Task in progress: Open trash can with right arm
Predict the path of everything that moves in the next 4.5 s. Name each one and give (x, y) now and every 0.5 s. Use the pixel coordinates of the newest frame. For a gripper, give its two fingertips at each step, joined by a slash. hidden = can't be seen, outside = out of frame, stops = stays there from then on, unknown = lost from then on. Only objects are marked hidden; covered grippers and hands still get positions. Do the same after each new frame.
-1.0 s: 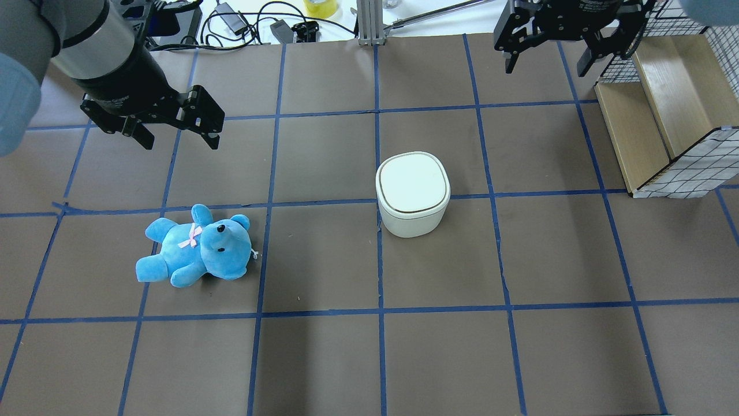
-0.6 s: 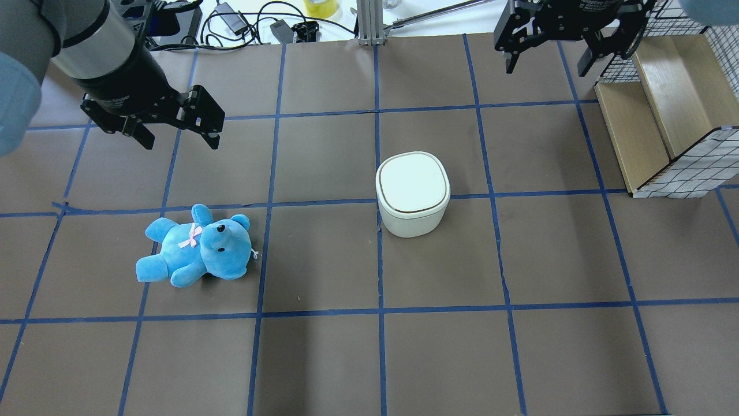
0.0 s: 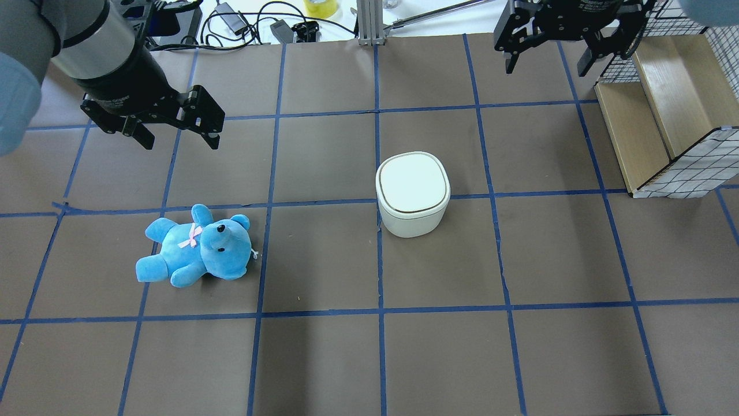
robot's right gripper: (512, 68)/(579, 70) (510, 68)/(577, 71) (492, 83)/(555, 89) (433, 163)/(456, 165) (434, 197)/(434, 197) (431, 182)/(437, 183) (427, 133)/(473, 140) (440, 114)/(500, 120) (478, 100)/(541, 103) (483, 97)/(546, 100)

